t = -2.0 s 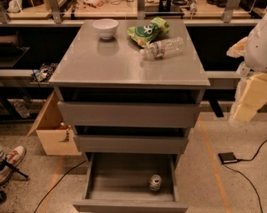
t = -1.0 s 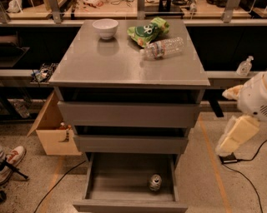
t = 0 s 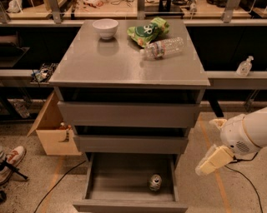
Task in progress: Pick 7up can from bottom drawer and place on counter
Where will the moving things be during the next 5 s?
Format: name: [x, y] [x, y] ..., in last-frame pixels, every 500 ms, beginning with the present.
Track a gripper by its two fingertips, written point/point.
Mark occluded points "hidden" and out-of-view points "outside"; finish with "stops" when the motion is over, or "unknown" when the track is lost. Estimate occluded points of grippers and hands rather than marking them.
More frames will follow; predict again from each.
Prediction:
robot gripper: [198, 173]/[210, 122] [188, 180]/[202, 134] [176, 189]/[192, 149] [166, 193]/[186, 158] [161, 193]/[183, 162] [158, 194]/[182, 166] [154, 195]/[179, 170] [147, 194]/[173, 172] [144, 193]/[171, 173] stops

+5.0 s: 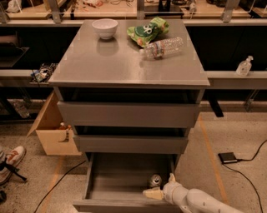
robot gripper: [144, 193]/[171, 174] [144, 194]/[172, 176] [142, 193]/[169, 176] [140, 191]/[166, 175] [139, 190]/[166, 174] [140, 188]/[167, 173] [141, 187]/[168, 173] [142, 185]/[166, 173] [146, 181]/[160, 174] [146, 181]/[157, 175] [146, 179]/[156, 172]

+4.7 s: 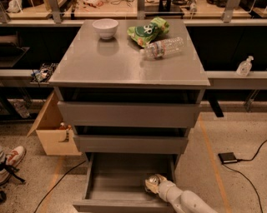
7up can: [152, 183] [152, 181] [151, 179] [152, 176] [153, 171] [154, 165] [155, 160] [158, 150] [158, 142] [156, 131] [154, 119]
robot gripper: [146, 181]/[156, 175] [146, 179]/[156, 171] [146, 177]/[155, 169] [145, 175]/[155, 166] [145, 172]/[155, 161] [145, 166]/[154, 154] [146, 161]/[156, 148] [149, 154]/[159, 139] [149, 146]/[159, 131] [147, 137]/[157, 121] [144, 125]/[153, 108]

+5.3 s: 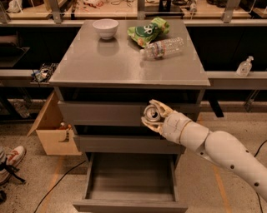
7up can: [152, 113] [149, 105] [146, 100] [144, 97] [144, 97] [144, 96] [144, 92] [141, 75] [139, 69] [136, 63] [134, 55]
robot gripper: [142, 119]/[151, 101] [138, 111]/[146, 93] [135, 106]/[141, 88] [132, 104]/[138, 85] [132, 104]/[137, 84] [131, 104]/[137, 83] [130, 100]/[137, 77] [129, 86]/[134, 59] [128, 81]/[131, 52] [123, 72]/[128, 45] [120, 62]/[125, 35]

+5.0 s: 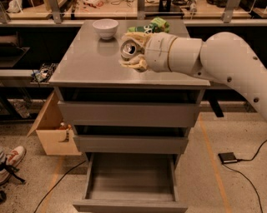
7up can: [134, 55] [133, 54] [133, 53] [134, 52] [136, 53] [139, 54] [141, 55] [141, 57] stops
robot gripper: [120, 62]/[125, 35] [119, 59]/[123, 34] [118, 55]/[123, 33] [119, 51]/[125, 31] [122, 50]/[129, 32] [125, 49]/[133, 32] [127, 49]/[136, 33] [128, 50]/[137, 35] [129, 50]/[138, 36] [128, 51]/[139, 36] [126, 53]/[141, 33]

